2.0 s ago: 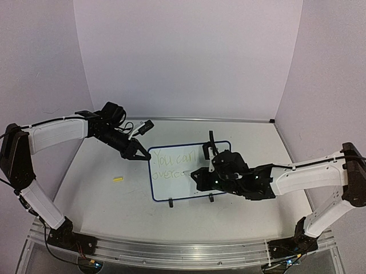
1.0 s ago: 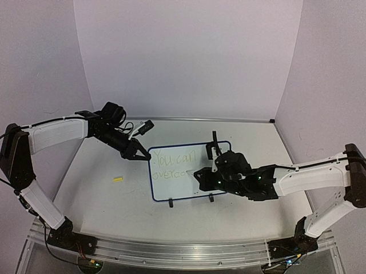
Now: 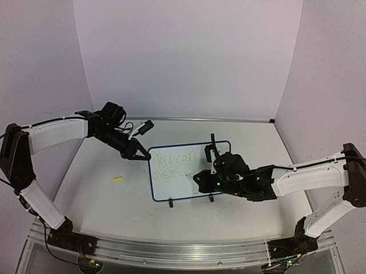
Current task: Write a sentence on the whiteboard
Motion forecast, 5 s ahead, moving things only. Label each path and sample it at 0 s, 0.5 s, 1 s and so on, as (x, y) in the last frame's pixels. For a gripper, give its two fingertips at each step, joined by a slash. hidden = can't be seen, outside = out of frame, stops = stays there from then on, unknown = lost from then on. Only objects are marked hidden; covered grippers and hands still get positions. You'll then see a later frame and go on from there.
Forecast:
white marker with yellow tip: (194, 178) (196, 174) (198, 172) (199, 176) (200, 175) (202, 173) (203, 176) (206, 174) (207, 173) (204, 174) (208, 171)
right gripper: (194, 176)/(193, 179) (196, 172)/(195, 175) (197, 170)/(197, 173) (198, 174)/(198, 177) (199, 173)/(198, 176) (201, 172)/(201, 175) (203, 174)/(202, 177) (205, 172)/(205, 175) (206, 171)/(205, 174) (204, 172)/(203, 175) (208, 170)/(207, 172)

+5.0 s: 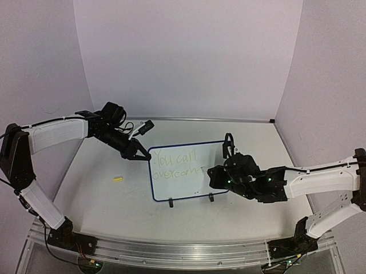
white marker with yellow tip: (208, 171) (208, 171) (207, 171) (205, 174) (207, 176) (209, 176) (220, 173) (222, 173) (221, 172) (222, 171) (224, 167)
right gripper: (208, 170)/(207, 172) (208, 169)/(207, 172) (207, 169)/(206, 172) (205, 173)/(204, 176) (207, 174)/(206, 177) (209, 174)/(208, 177) (220, 171)/(219, 174) (222, 171)/(221, 174) (220, 170)/(220, 173) (222, 168)/(221, 171) (224, 164)/(223, 167)

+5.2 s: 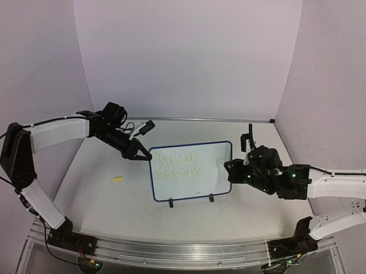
white marker with yellow tip: (225, 165) (222, 169) (220, 168) (222, 173) (224, 171) (224, 164) (224, 165) (224, 170) (225, 174) (226, 169) (228, 169)
right gripper: (225, 163)/(224, 166) (221, 166)/(220, 169) (219, 166)/(219, 169) (221, 171)/(221, 174) (223, 170)/(222, 172) (224, 162)/(222, 164) (223, 162)/(222, 165) (224, 168)/(223, 171) (225, 171)/(224, 174) (226, 166)/(226, 169) (228, 167)/(227, 170)

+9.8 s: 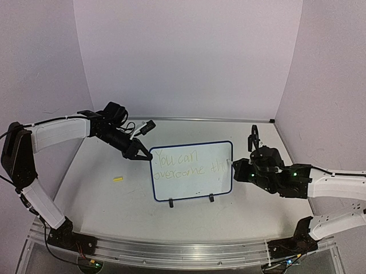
white marker with yellow tip: (233, 164) (233, 164) (231, 167) (232, 170) (234, 173) (233, 173) (235, 174) (236, 175) (238, 179) stops
right gripper: (233, 162)/(232, 165) (233, 163)/(232, 165) (231, 165)/(230, 168) (232, 168)/(231, 171) (234, 171)/(232, 174) (233, 171)/(232, 174) (235, 172)/(234, 175) (235, 174)/(234, 176) (237, 178)/(236, 180) stops

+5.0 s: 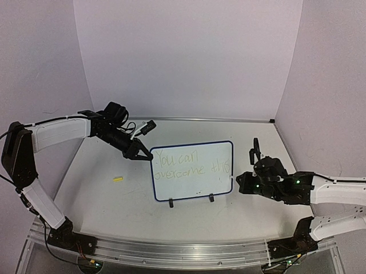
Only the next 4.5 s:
white marker with yellow tip: (237, 179) (243, 174) (245, 172) (238, 177) (228, 181) stops
yellow marker cap: (118, 179) (118, 179) (118, 179) (118, 179) (118, 179) (118, 179) (117, 181) (115, 185) (113, 189) (117, 190)
left gripper: (153, 155)/(152, 159) (153, 156)/(152, 159) (152, 162)/(151, 166) (136, 143)/(135, 147) (124, 159)/(124, 162) (130, 172)/(129, 176) (131, 176)/(129, 179) (127, 181)/(126, 184) (124, 187)/(122, 190) (118, 190)/(117, 194)
right gripper: (237, 177)/(236, 180) (243, 172)/(242, 175) (245, 170)/(244, 173) (237, 175)/(236, 178) (227, 179)/(227, 182) stops

